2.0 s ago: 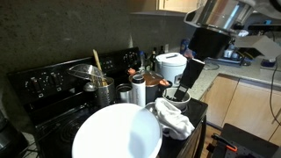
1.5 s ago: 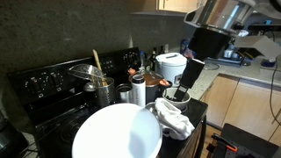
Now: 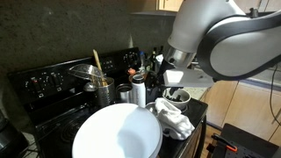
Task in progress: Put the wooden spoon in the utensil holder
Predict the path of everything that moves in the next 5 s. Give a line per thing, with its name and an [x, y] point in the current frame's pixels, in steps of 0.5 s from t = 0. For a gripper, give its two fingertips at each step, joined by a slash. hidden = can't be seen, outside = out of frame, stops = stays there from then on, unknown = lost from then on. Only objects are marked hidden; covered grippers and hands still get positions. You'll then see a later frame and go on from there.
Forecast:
large white bowl: [117, 138] [117, 138] [117, 138] [117, 138] [116, 139] [116, 139] [114, 139] [113, 139] stops
gripper: [169, 93]/[150, 93] [163, 102]/[144, 100] [156, 107]/[138, 103] [154, 115]/[138, 110] [154, 122]/[138, 115] [152, 125]/[137, 116] [150, 127]/[136, 117] [147, 126]/[138, 118] [143, 122]/[141, 120] [142, 121]/[141, 121] [142, 124]/[132, 117]

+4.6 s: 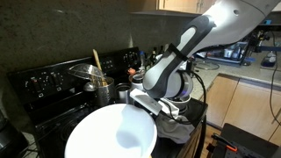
wooden spoon: [147, 146] [147, 146] [147, 146] [147, 146] [147, 146] [147, 146] [147, 146] [149, 144] [155, 139] [156, 122] [152, 95]
gripper: [142, 122]/[140, 120] [143, 124]/[132, 116] [148, 124]/[133, 116] [148, 126]/[133, 119] [146, 127]/[137, 124] [144, 127]/[138, 125] [145, 125]/[139, 123] [149, 120]/[143, 119] [157, 110]/[151, 109] [158, 95]/[151, 94] [157, 67]/[150, 67]

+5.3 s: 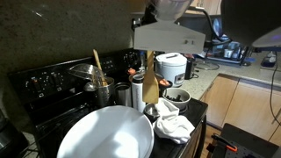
wooden spoon: [150, 77] [142, 69] [138, 62] [123, 60] [104, 64] [97, 67] [97, 68] [101, 68] [102, 71] [103, 73] [106, 75]
gripper: [154, 42]/[145, 41] [148, 30]/[140, 28] [147, 27]/[139, 25] [130, 23]/[122, 21] [107, 32]/[100, 31] [98, 39]/[91, 38] [97, 40]/[91, 40] [101, 41]/[95, 41] [103, 45]/[97, 44] [104, 51]/[98, 50] [109, 51]/[97, 51]

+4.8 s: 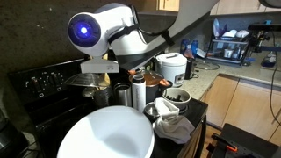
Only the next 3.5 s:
wooden spoon: [104, 74] [109, 77] [110, 76] stops
gripper: [107, 52]/[98, 52] [111, 50]/[94, 50] [110, 46]/[92, 46] [107, 30]/[87, 27] [103, 22]/[81, 19] [110, 7]/[86, 2] [132, 6]/[108, 2] [154, 24]/[131, 22]

